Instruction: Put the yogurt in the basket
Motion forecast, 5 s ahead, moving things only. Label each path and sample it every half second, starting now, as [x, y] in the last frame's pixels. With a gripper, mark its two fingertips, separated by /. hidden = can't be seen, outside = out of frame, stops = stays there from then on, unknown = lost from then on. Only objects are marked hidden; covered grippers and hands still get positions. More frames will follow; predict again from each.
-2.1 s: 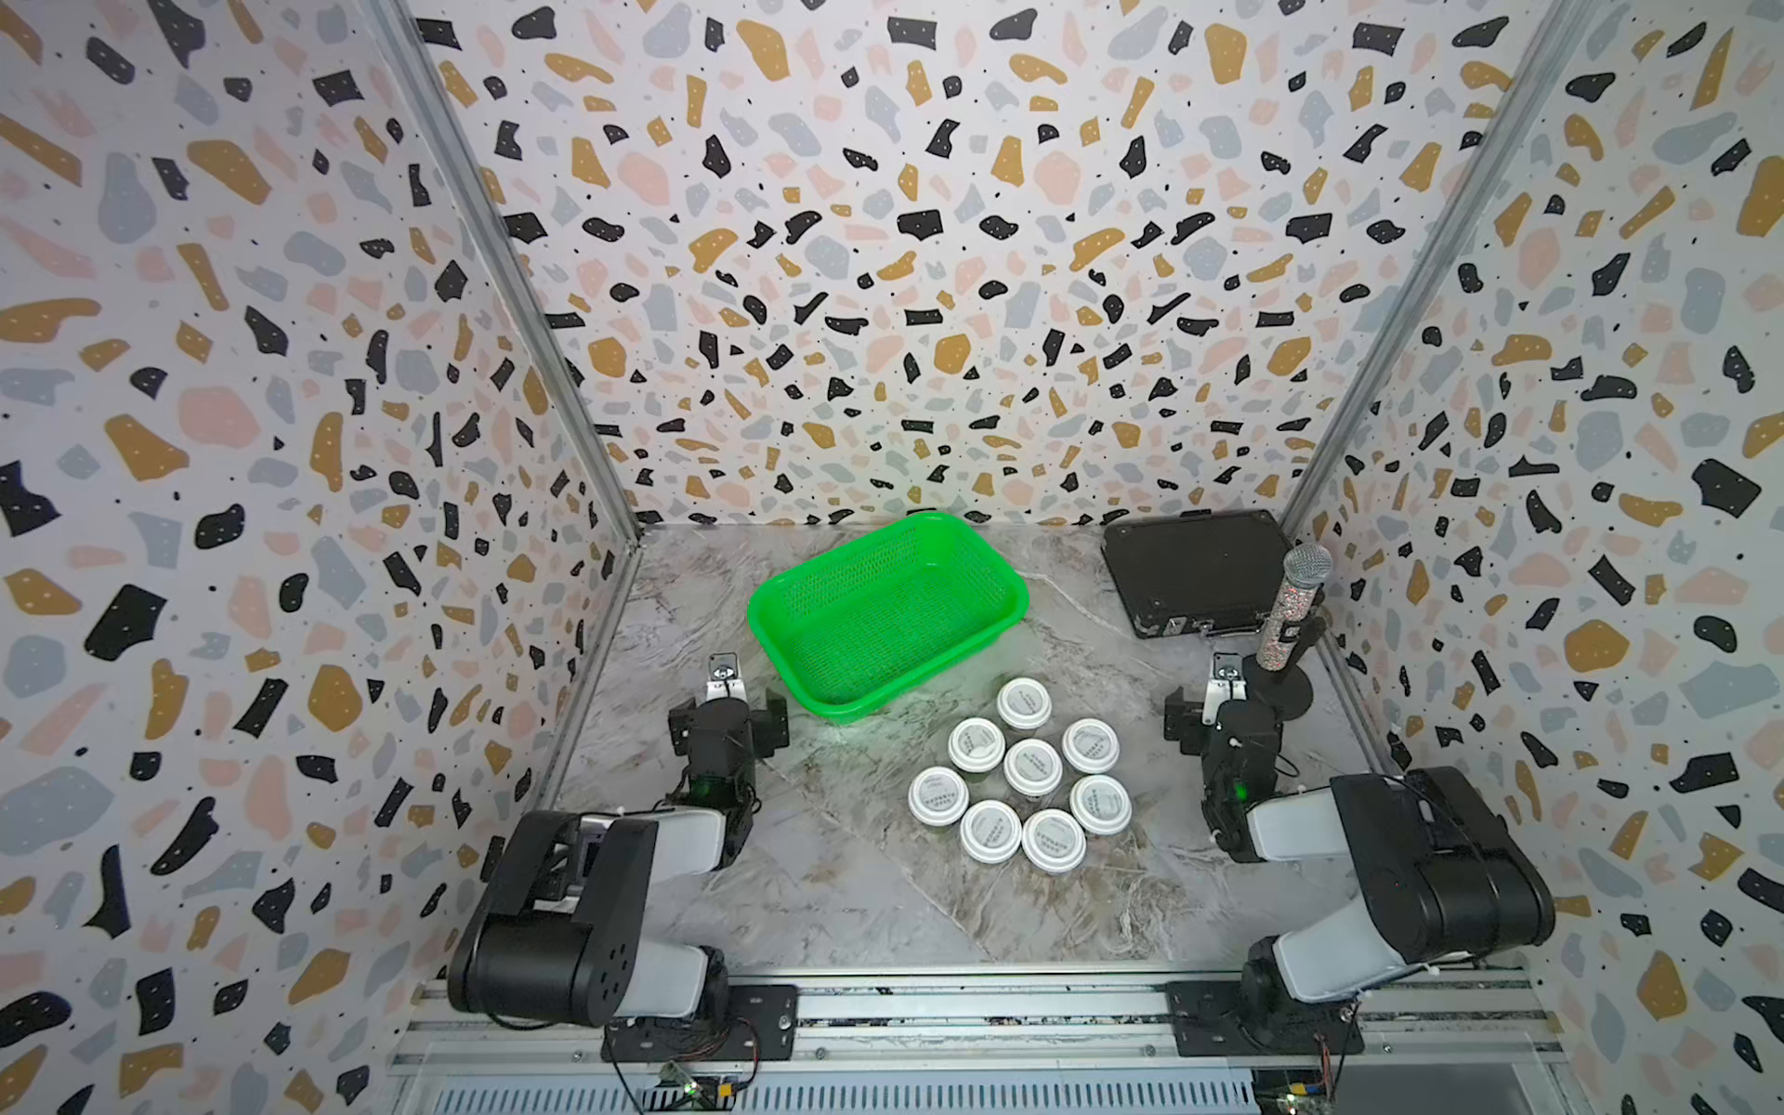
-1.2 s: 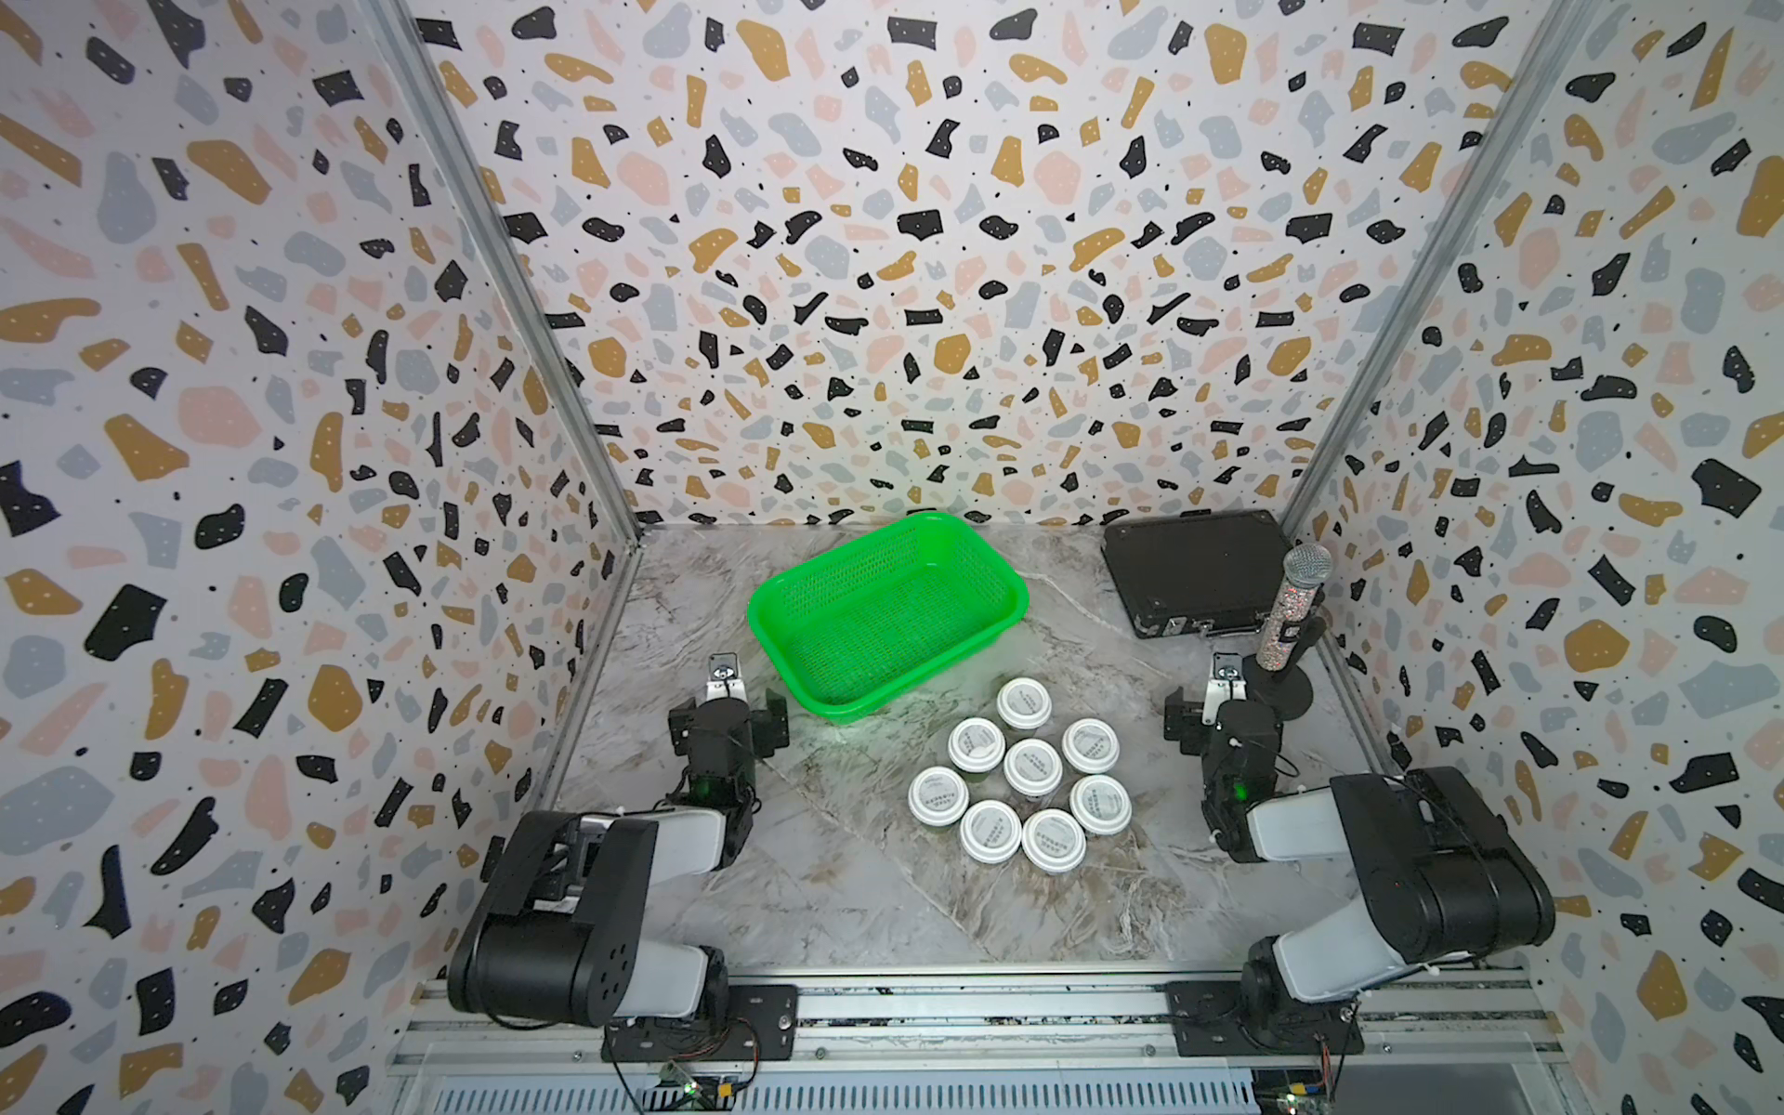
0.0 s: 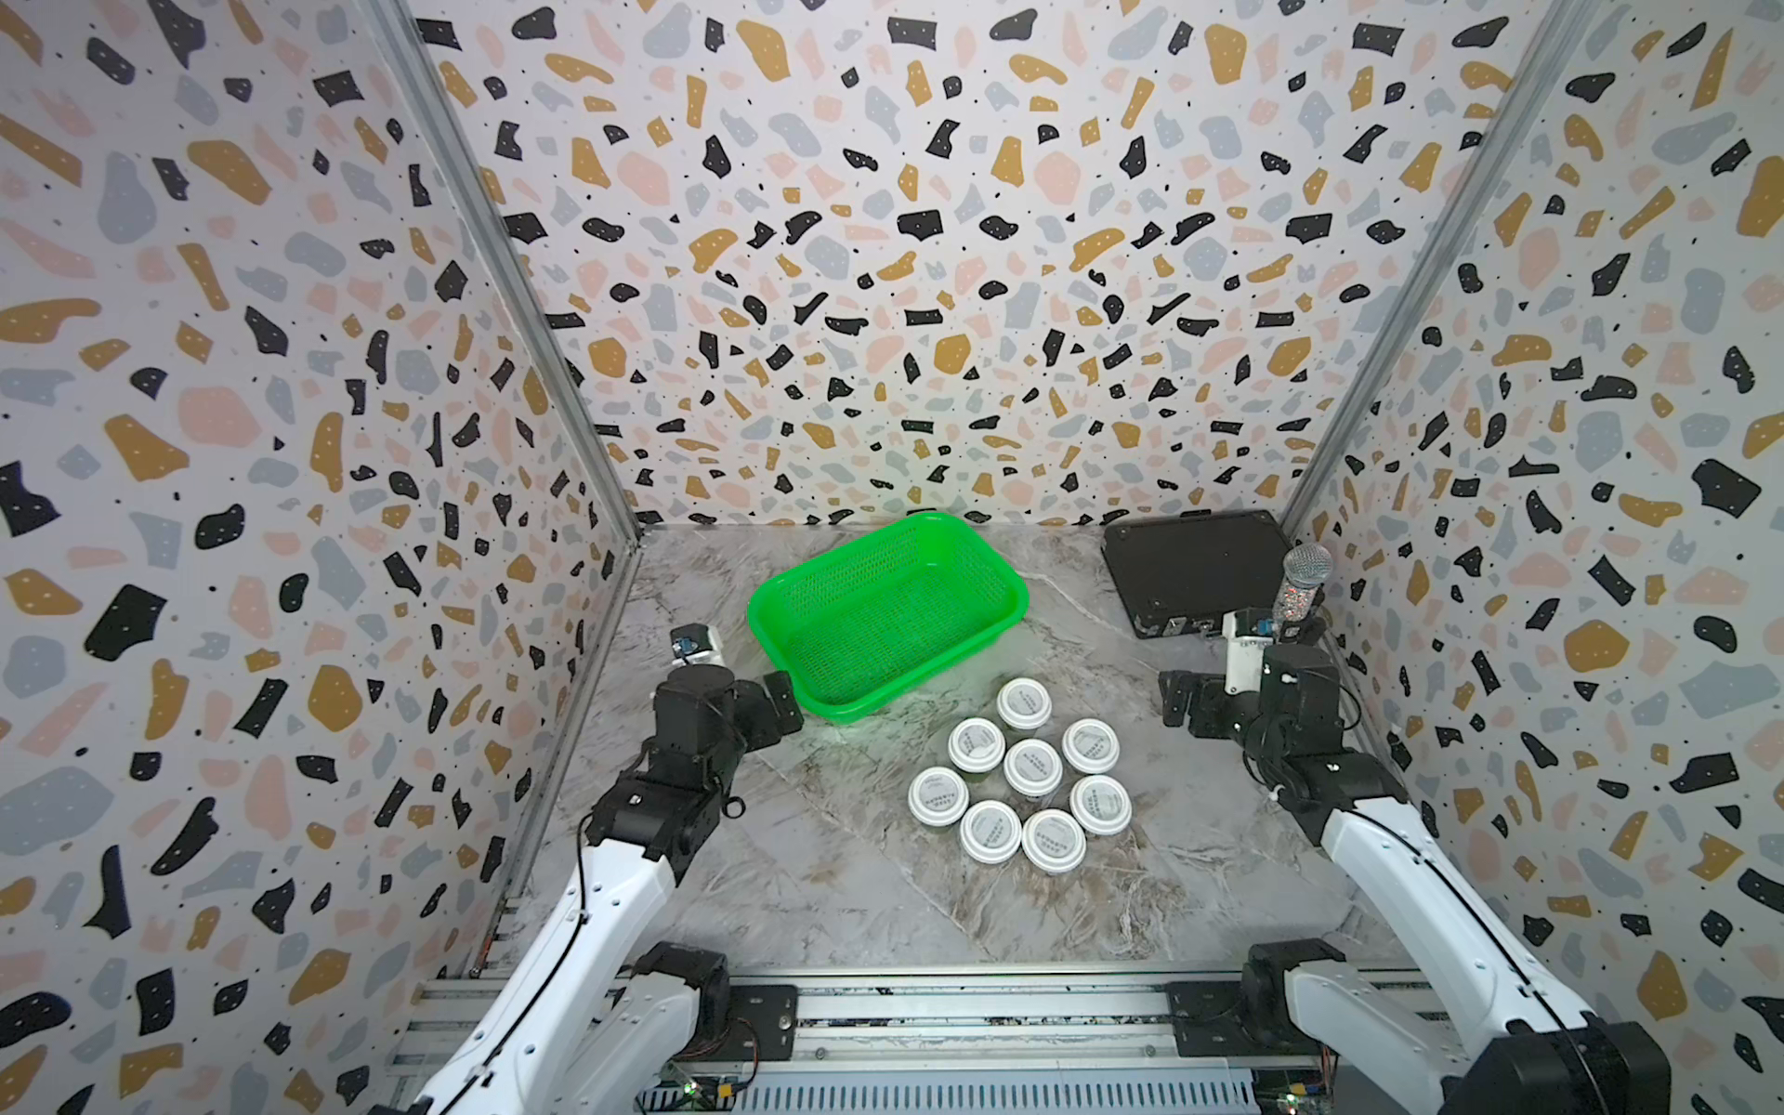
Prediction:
white yogurt cup: [939, 797] [939, 797] [939, 797] [939, 797] hidden hidden hidden hidden hidden hidden [839, 677]
robot's left gripper: [716, 703]/[784, 682] [863, 750]/[922, 767] [904, 773]/[956, 799] [921, 774]/[966, 798] [919, 781]/[963, 807] [913, 783]/[956, 810] [914, 776]/[953, 801] [882, 685]/[927, 706] [821, 628]/[868, 638] [830, 650]/[871, 658] [826, 666]/[867, 673]
robot's right gripper: [1161, 682]/[1229, 688] [1140, 710]/[1200, 713] stops

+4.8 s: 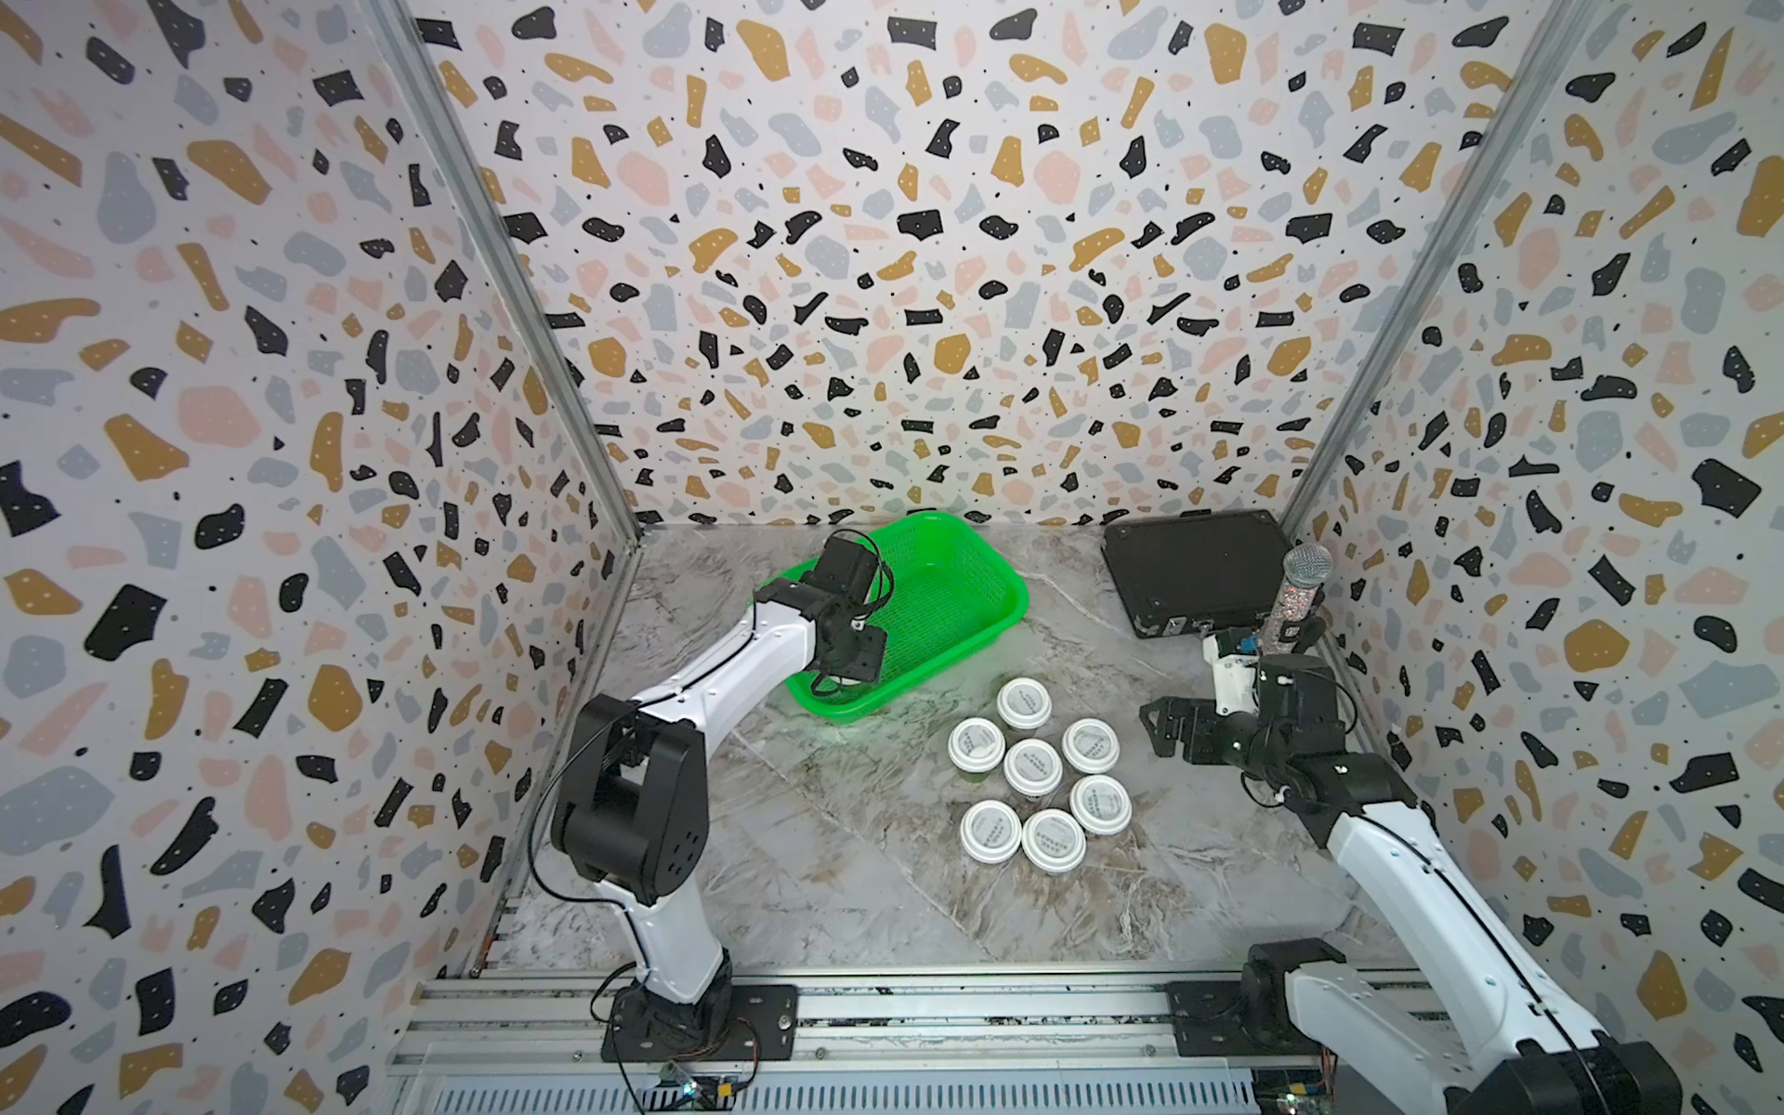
robot's left gripper: [830, 659]/[871, 665] [822, 675]/[863, 681] [814, 680]/[865, 686] [808, 646]/[869, 652] [892, 658]/[950, 682] [942, 705]/[992, 736] [951, 720]/[999, 752] [957, 730]/[1001, 760] [959, 730]/[997, 757] [950, 698]/[992, 725] [887, 626]/[936, 643]

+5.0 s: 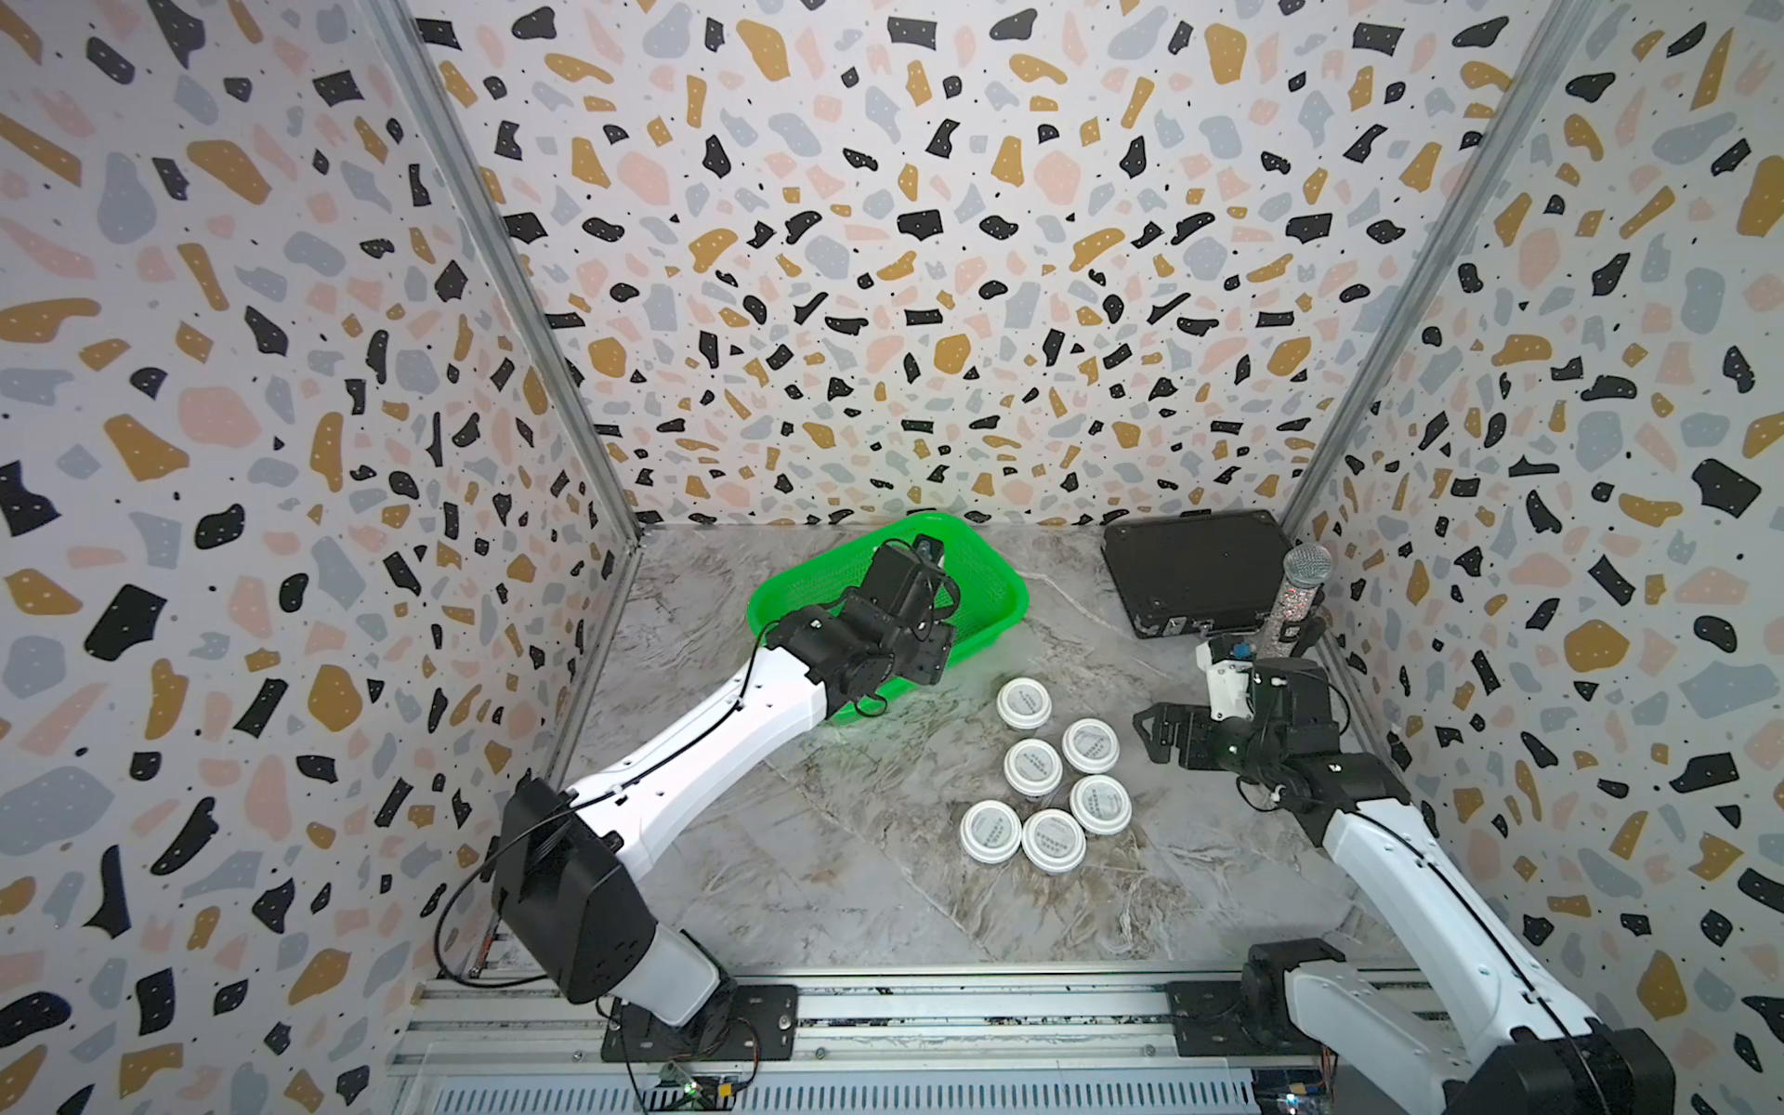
robot's left gripper: [887, 626]/[936, 643] [865, 608]/[911, 619] [871, 629]/[914, 640] [867, 638]/[910, 649] [865, 651]/[909, 662] [861, 648]/[914, 659] [844, 613]/[906, 624] [760, 672]/[828, 661] [767, 686]/[809, 663] [781, 688]/[807, 672] [799, 690]/[815, 681]
robot's right gripper: [1135, 725]/[1195, 731] [1135, 725]/[1195, 731] [1135, 725]/[1195, 731] [1135, 725]/[1195, 732] [1135, 726]/[1195, 733] [1132, 727]/[1190, 733] [1084, 667]/[1122, 673] [1040, 614]/[1063, 623] [1020, 591]/[1038, 601] [1009, 594]/[1021, 602] [1024, 611]/[1032, 616]

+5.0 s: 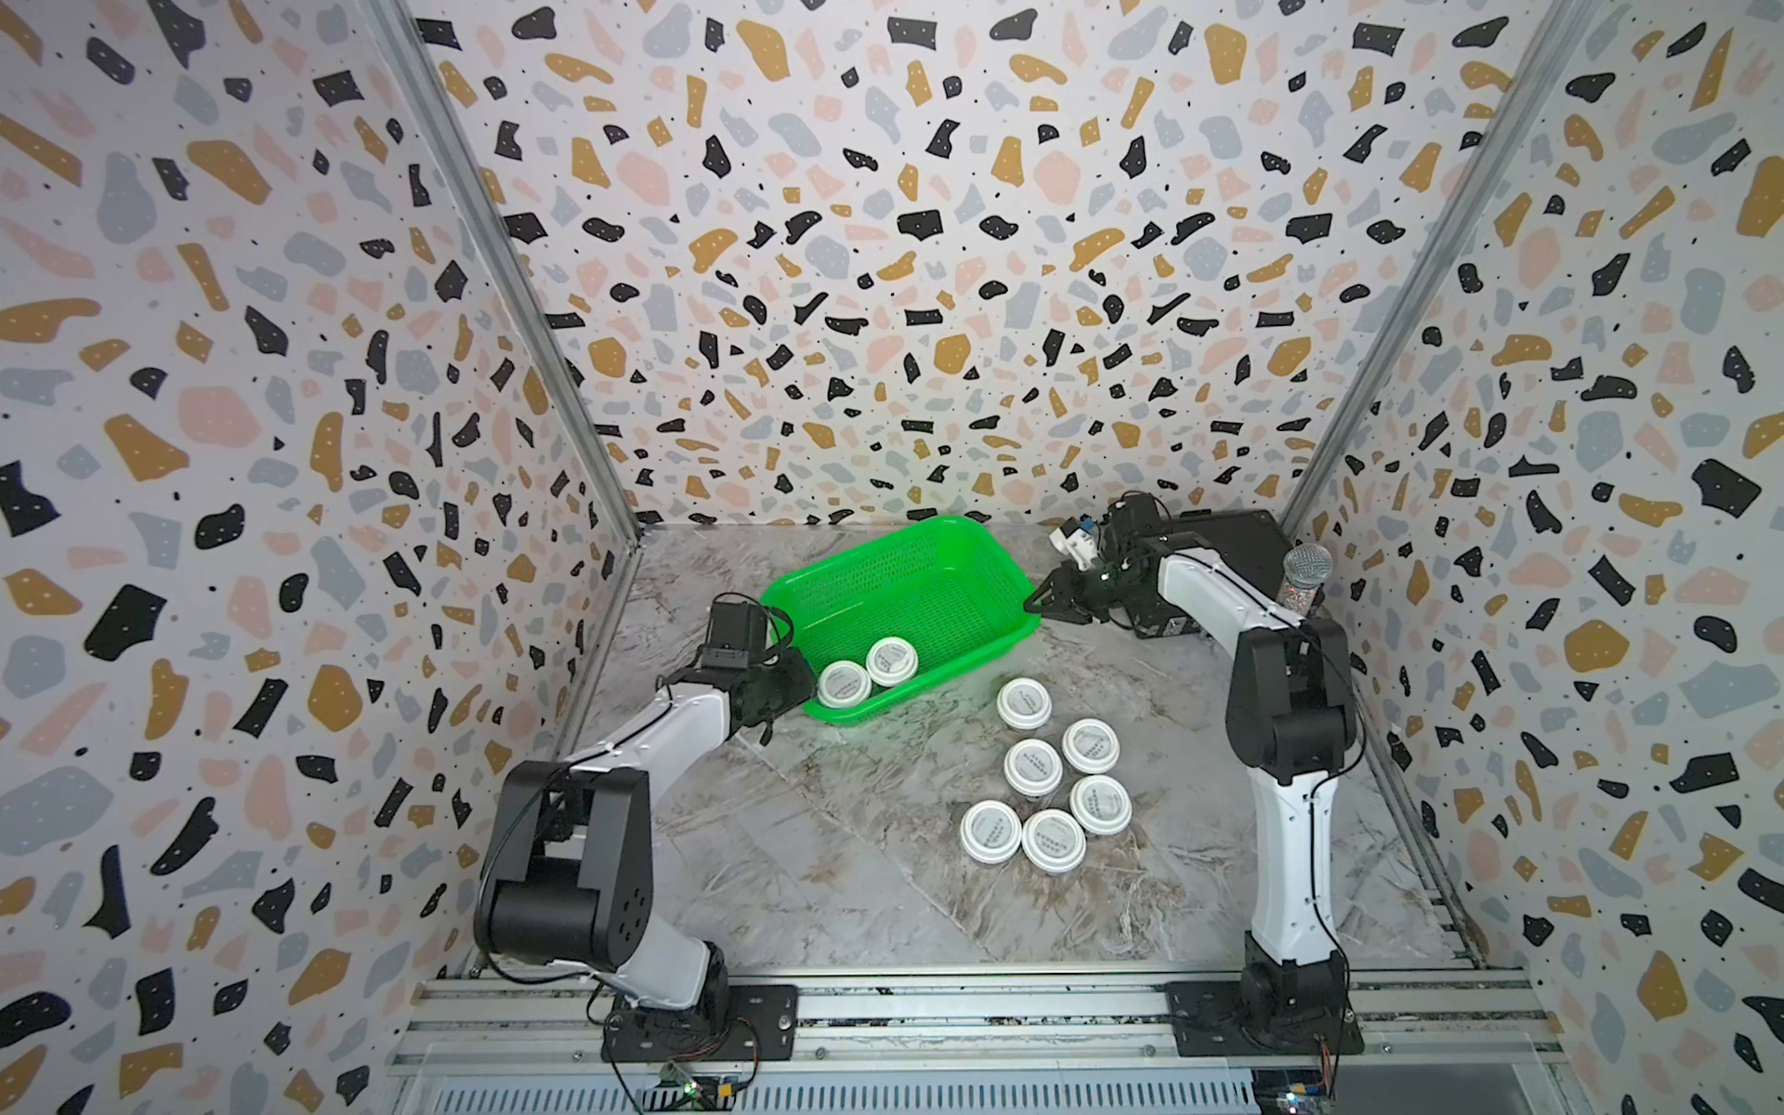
white yogurt cup: [1023, 702] [1023, 702] [1023, 702] [1023, 702] [1023, 702] [1023, 702] [1023, 702] [1032, 700] [1040, 685] [1013, 637] [983, 621]
robot's left gripper: [799, 690]/[815, 681] [806, 690]/[823, 680] [789, 684]/[832, 662] [752, 685]/[808, 670] [757, 720]/[814, 709] stops
robot's right gripper: [1024, 611]/[1032, 616] [1040, 643]/[1050, 649] [1060, 629]/[1092, 635] [1043, 705]/[1084, 691] [1017, 720]/[1061, 700] [1002, 714]/[1045, 692] [1004, 718]/[1043, 697] [1017, 720]/[1055, 700] [1037, 709]/[1078, 688] [1016, 664]/[1054, 640] [956, 619]/[993, 600]

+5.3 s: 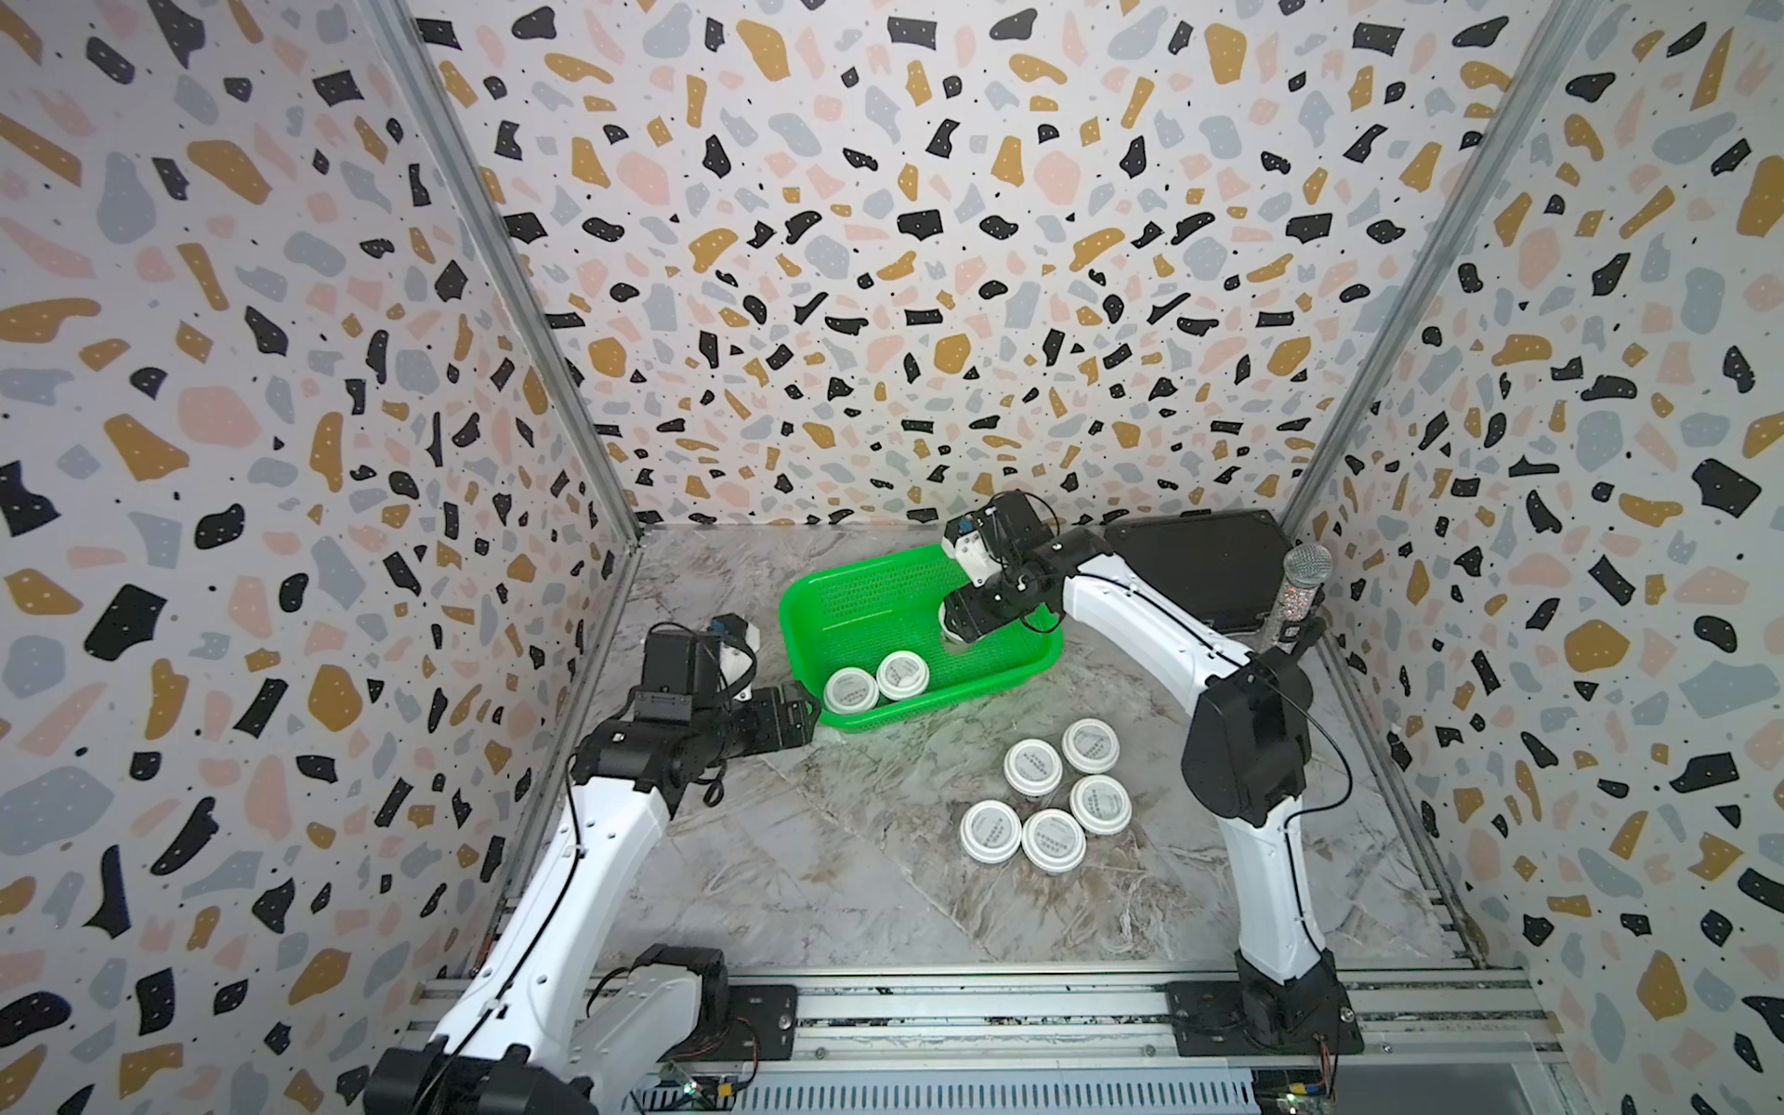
white yogurt cup: [964, 619] [953, 649] [953, 655] [953, 655] [953, 655] [953, 655] [953, 655] [953, 655] [953, 655] [953, 655] hidden
robot's left gripper: [759, 720]/[816, 710] [759, 720]/[816, 710] [759, 720]/[816, 710] [759, 721]/[816, 710] [822, 732]/[879, 739] [934, 782]/[980, 818] [956, 799]/[998, 839] [974, 804]/[1014, 850] [976, 809]/[1014, 855] [978, 807]/[1011, 848] [975, 773]/[1013, 816]
robot's right gripper: [946, 629]/[982, 613] [938, 659]/[973, 641] [934, 670]/[971, 649] [935, 666]/[977, 642] [999, 623]/[1046, 606] [1111, 670]/[1162, 670] [1118, 690]/[1168, 694] stops

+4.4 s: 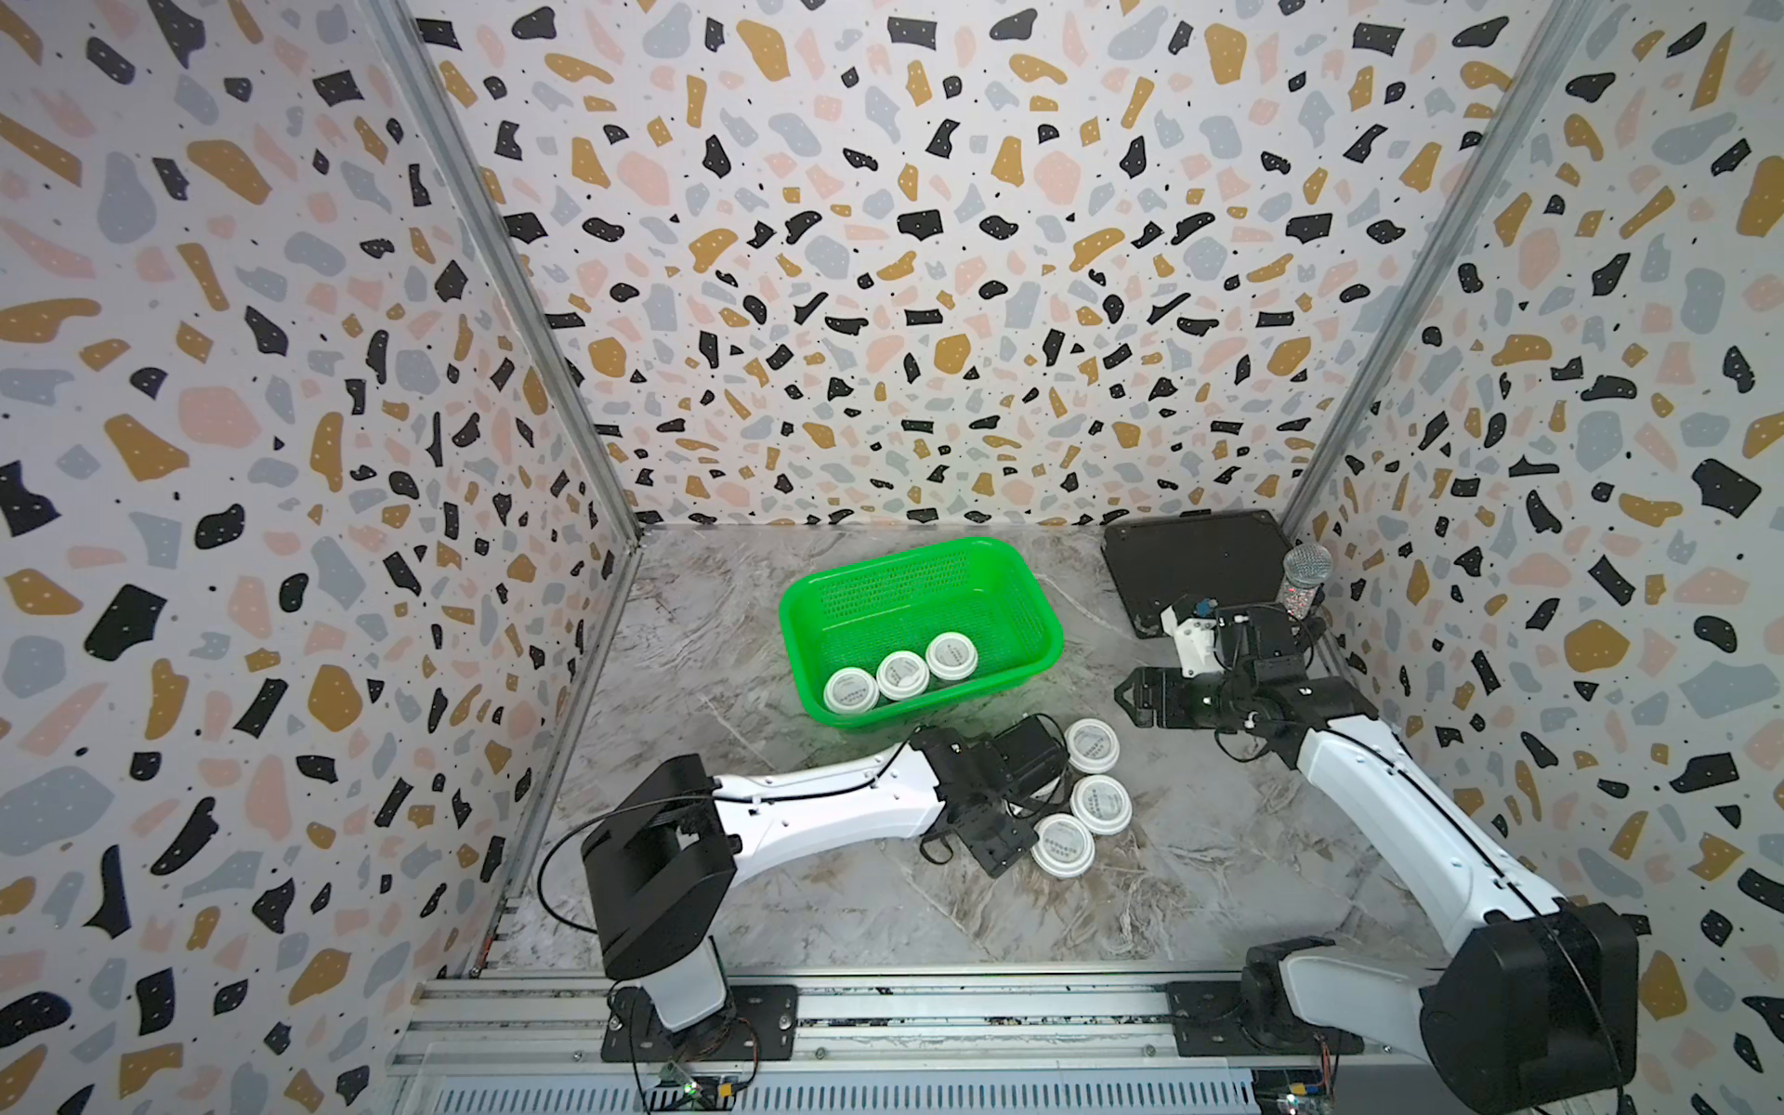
white yogurt cup: hidden hidden hidden [884, 761] [884, 761] [884, 761] [884, 760] [888, 756] [918, 713] [965, 655] [998, 627]
robot's left gripper: [977, 808]/[1011, 850] [975, 786]/[1011, 829] [965, 658]/[1014, 688] [949, 622]/[1001, 644] [848, 703]/[905, 718] [849, 752]/[912, 762] [863, 746]/[916, 752] [874, 740]/[908, 744] [889, 711]/[925, 710] [935, 653]/[955, 632] [972, 644]/[976, 615]
robot's right gripper: [1117, 699]/[1167, 702] [1117, 698]/[1167, 702] [1120, 701]/[1170, 704] [1114, 709]/[1162, 711] [1104, 711]/[1148, 710] [1103, 712]/[1147, 711] [1103, 712]/[1148, 711] [1103, 714]/[1147, 712] [1096, 715]/[1137, 712] [1074, 698]/[1105, 681] [1051, 644]/[1055, 614]

